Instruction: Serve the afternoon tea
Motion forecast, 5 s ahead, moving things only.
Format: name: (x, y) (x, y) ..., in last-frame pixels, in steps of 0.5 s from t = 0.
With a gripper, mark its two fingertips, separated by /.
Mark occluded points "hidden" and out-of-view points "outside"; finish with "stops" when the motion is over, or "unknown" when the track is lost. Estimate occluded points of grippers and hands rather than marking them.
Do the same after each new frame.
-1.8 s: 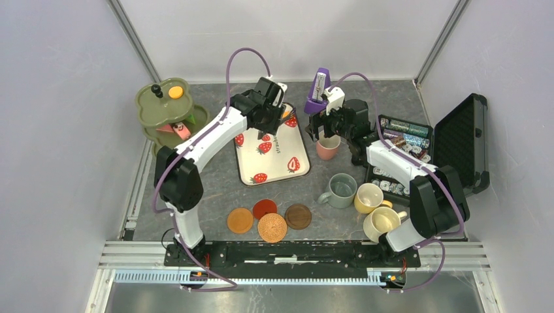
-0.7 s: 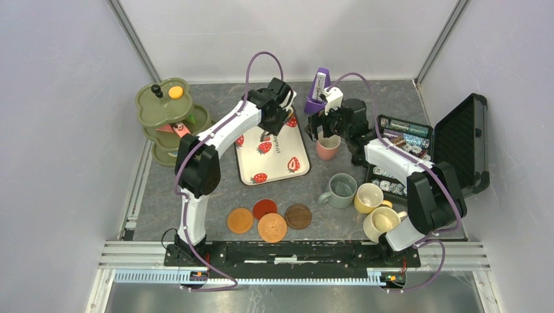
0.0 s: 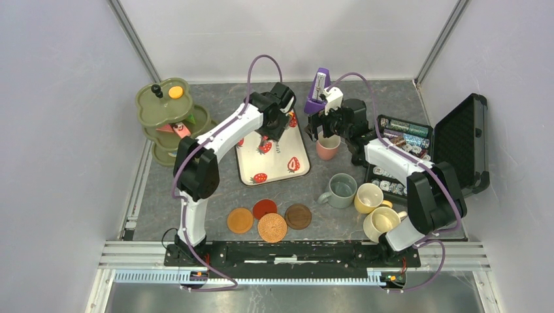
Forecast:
metal tongs: (277, 125) (279, 121) (275, 124) (266, 127) (240, 125) (197, 120) (175, 123) (164, 126) (164, 126) (173, 127) (181, 128)
yellow-orange fish-shaped pastry: hidden hidden hidden (275, 122) (252, 111) (206, 95) hidden (151, 110) (153, 109) hidden hidden
robot's left gripper: (264, 135)/(274, 140) (268, 130)/(278, 134) (270, 134)/(277, 137) (259, 134)/(266, 137) (240, 134)/(247, 136) (191, 132)/(201, 132) (160, 142)/(170, 142) (157, 144)/(167, 143) (158, 141)/(169, 140) (157, 140)/(170, 139) (166, 135)/(180, 134)

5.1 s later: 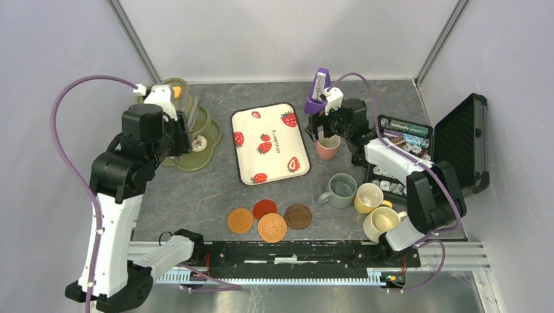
metal tongs: (183, 128) (231, 131) (255, 142) (259, 148) stops
smooth orange coaster: (240, 220) (240, 220) (240, 220) (240, 220) (240, 220) (240, 220) (240, 220) (239, 219) (230, 208) (223, 194) (222, 184)
robot's left gripper: (179, 136)/(192, 135) (227, 140)/(237, 141) (249, 152)/(257, 153) (253, 159)/(264, 159) (253, 162)/(269, 163) (239, 164)/(261, 163) (237, 213)/(255, 209) (243, 209)/(246, 208) (227, 197)/(230, 195) (221, 183)/(224, 181) (220, 169)/(222, 168)

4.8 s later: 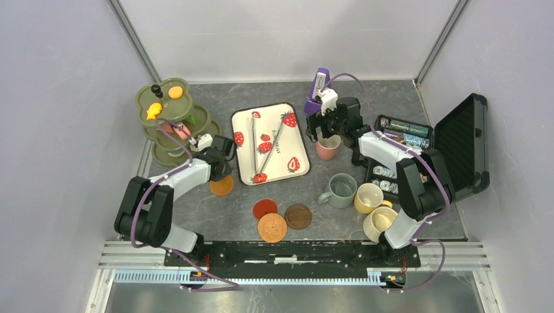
robot's left gripper: (221, 174)/(223, 172) (226, 160)/(227, 160) (219, 171)/(226, 168) (226, 174)/(226, 174) (228, 166)/(228, 166) (223, 161)/(234, 155) (255, 171)/(266, 168) (268, 190)/(280, 193) (272, 184)/(288, 186) (304, 148)/(324, 147) (314, 139)/(327, 139)
robot's right gripper: (306, 132)/(324, 121) (305, 130)/(323, 120) (305, 130)/(323, 120) (305, 130)/(323, 120) (305, 130)/(323, 120) (297, 133)/(316, 122) (323, 156)/(346, 146) (334, 157)/(358, 156) (337, 140)/(359, 138) (348, 138)/(370, 137) (352, 142)/(375, 142)

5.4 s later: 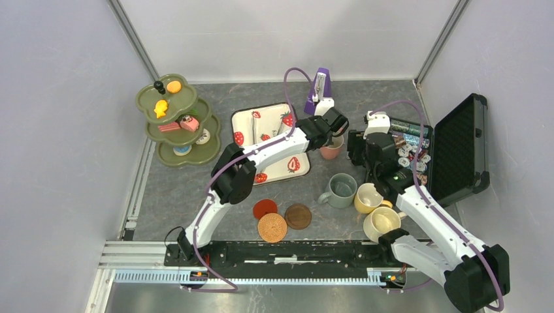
pink mug: (331, 144) (291, 151) (250, 157) (227, 164) (224, 165) stops
robot's left gripper: (322, 139)/(323, 139) (320, 134)/(320, 134) (245, 127)/(245, 127) (213, 163)/(214, 163) (211, 162)/(211, 162) (211, 166)/(211, 166) (210, 168)/(210, 168) (209, 168)/(211, 167) (202, 167)/(216, 158) (236, 165)/(253, 162) (280, 205)/(290, 208)
robot's right gripper: (350, 143)/(372, 142) (356, 141)/(379, 141) (347, 146)/(374, 142) (339, 154)/(364, 147) (338, 153)/(362, 145) (338, 153)/(362, 145) (338, 152)/(362, 144) (337, 153)/(361, 144) (337, 161)/(361, 151) (333, 165)/(355, 155) (331, 165)/(352, 153)

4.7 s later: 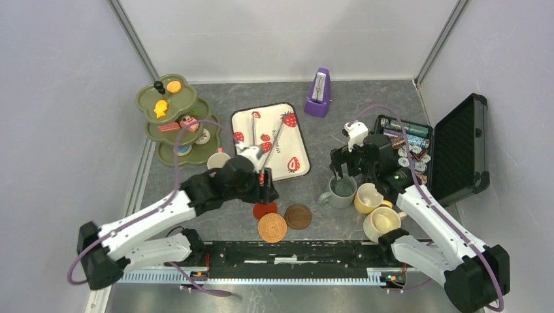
dark brown coaster: (298, 216) (298, 216) (298, 216) (283, 200) (269, 193) (256, 195) (244, 198) (239, 199) (232, 199) (221, 199) (210, 198)
red coaster: (265, 210) (265, 210) (265, 210) (263, 212) (259, 215) (257, 217) stops
robot's left gripper: (260, 192)/(277, 195) (293, 210)/(298, 211) (300, 205)/(301, 206) (280, 191)/(281, 191) (256, 193)/(256, 193) (230, 201)/(231, 200) (221, 201)/(225, 199) (234, 197)/(236, 196) (220, 201)/(222, 200) (206, 198)/(207, 196) (197, 189)/(198, 187)
robot's right gripper: (330, 166)/(352, 155) (332, 165)/(354, 154) (332, 166)/(353, 155) (332, 166)/(353, 155) (331, 167)/(353, 156) (330, 169)/(351, 157) (326, 172)/(346, 160) (325, 172)/(344, 159) stops

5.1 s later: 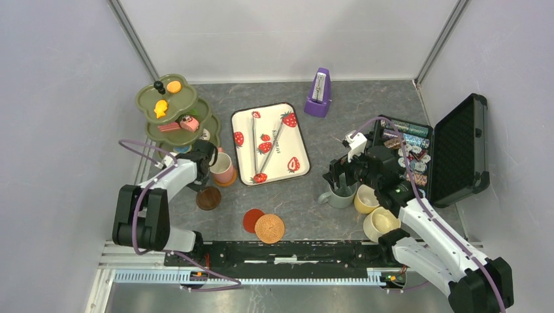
dark brown coaster: (209, 198) (209, 198) (209, 198) (209, 197) (207, 187) stops
robot's left gripper: (196, 188)/(197, 186) (196, 188)/(200, 181) (202, 209)/(210, 194) (210, 211)/(215, 200) (207, 201)/(211, 191) (202, 195)/(207, 183) (194, 198)/(201, 181) (196, 172)/(212, 155) (244, 158)/(261, 166) (257, 158)/(275, 175) (256, 156)/(274, 173)
robot's right gripper: (323, 175)/(342, 162) (324, 175)/(343, 163) (324, 174)/(343, 162) (324, 174)/(343, 161) (324, 174)/(343, 161) (324, 174)/(343, 162) (325, 176)/(345, 164) (329, 171)/(350, 160) (356, 174)/(382, 172) (372, 189)/(392, 193) (372, 190)/(385, 191)

